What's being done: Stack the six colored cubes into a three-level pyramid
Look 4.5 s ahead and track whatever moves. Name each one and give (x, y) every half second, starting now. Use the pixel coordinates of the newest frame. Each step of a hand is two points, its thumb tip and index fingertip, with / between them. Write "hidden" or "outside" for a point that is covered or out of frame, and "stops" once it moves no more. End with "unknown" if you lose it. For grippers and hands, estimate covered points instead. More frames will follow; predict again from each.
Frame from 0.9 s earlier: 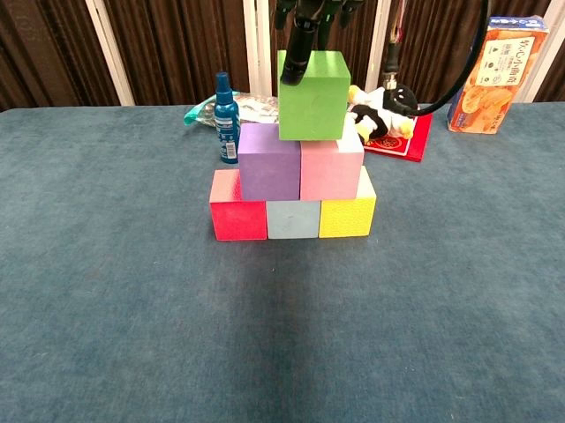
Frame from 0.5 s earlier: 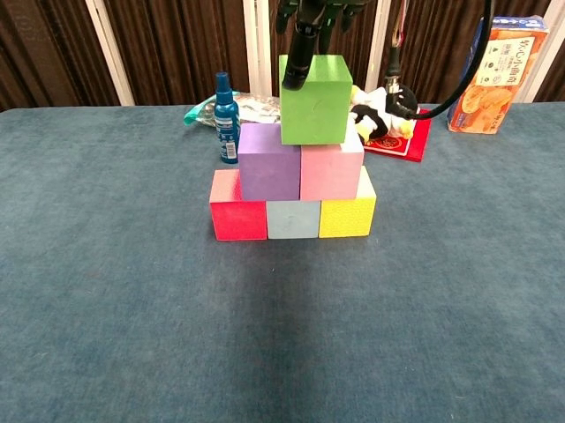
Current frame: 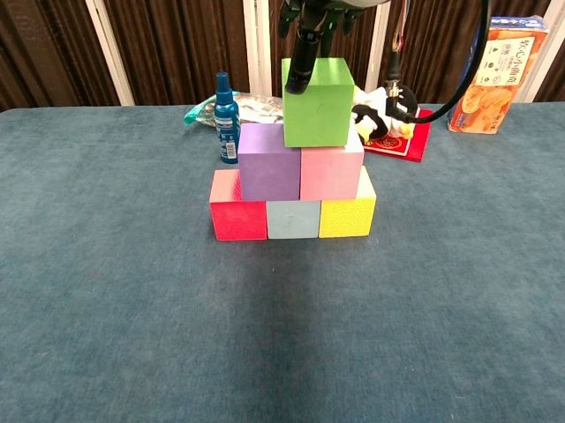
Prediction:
black robot hand: (295, 90)/(305, 63) (300, 90)/(311, 63) (301, 95)/(312, 68) (301, 98)/(312, 71) (295, 100)/(305, 71) (290, 98)/(300, 70) (290, 96)/(299, 66) (311, 78)/(314, 43) (431, 42)/(431, 19) (547, 39)/(563, 22)

